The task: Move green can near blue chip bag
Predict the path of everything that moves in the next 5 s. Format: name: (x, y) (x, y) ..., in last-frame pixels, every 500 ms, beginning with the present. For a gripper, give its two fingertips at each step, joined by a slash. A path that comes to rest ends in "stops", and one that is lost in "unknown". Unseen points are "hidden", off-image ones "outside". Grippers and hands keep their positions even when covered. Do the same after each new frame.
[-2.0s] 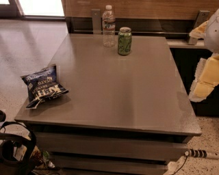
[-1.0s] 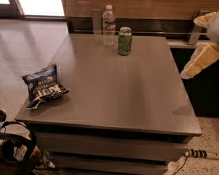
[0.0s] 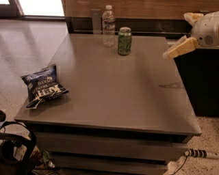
robot gripper: (165, 56)/(185, 15) (155, 51)/(176, 16) (144, 48)/(166, 19) (136, 47)/(158, 24) (132, 48)/(153, 30) (129, 47)/(150, 31) (126, 45)/(146, 30) (122, 44)/(142, 28) (119, 43)/(138, 26) (117, 42)/(133, 27) (118, 39)/(128, 29)

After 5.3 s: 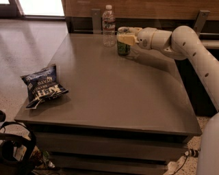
green can: (124, 41) (122, 41) (122, 37) (121, 34) (118, 37) (104, 46) (96, 54) (90, 61) (85, 68) (86, 74) (86, 80)
robot gripper: (118, 38)/(124, 30) (117, 37)/(123, 28) (116, 33)/(122, 25) (115, 30)/(121, 21) (112, 32)/(118, 22) (97, 41)/(104, 31) (89, 49)/(96, 38) (82, 57)/(90, 45) (76, 65)/(85, 52) (76, 71)/(85, 58) (77, 78)/(85, 64)

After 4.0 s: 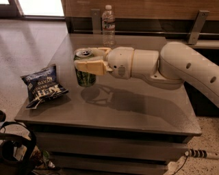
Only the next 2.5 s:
green can: (85, 68) (86, 74) (86, 80) (86, 84) stops
robot gripper: (76, 65)/(85, 52) (76, 71)/(85, 58) (77, 78)/(85, 64) (77, 83)/(85, 69) stops

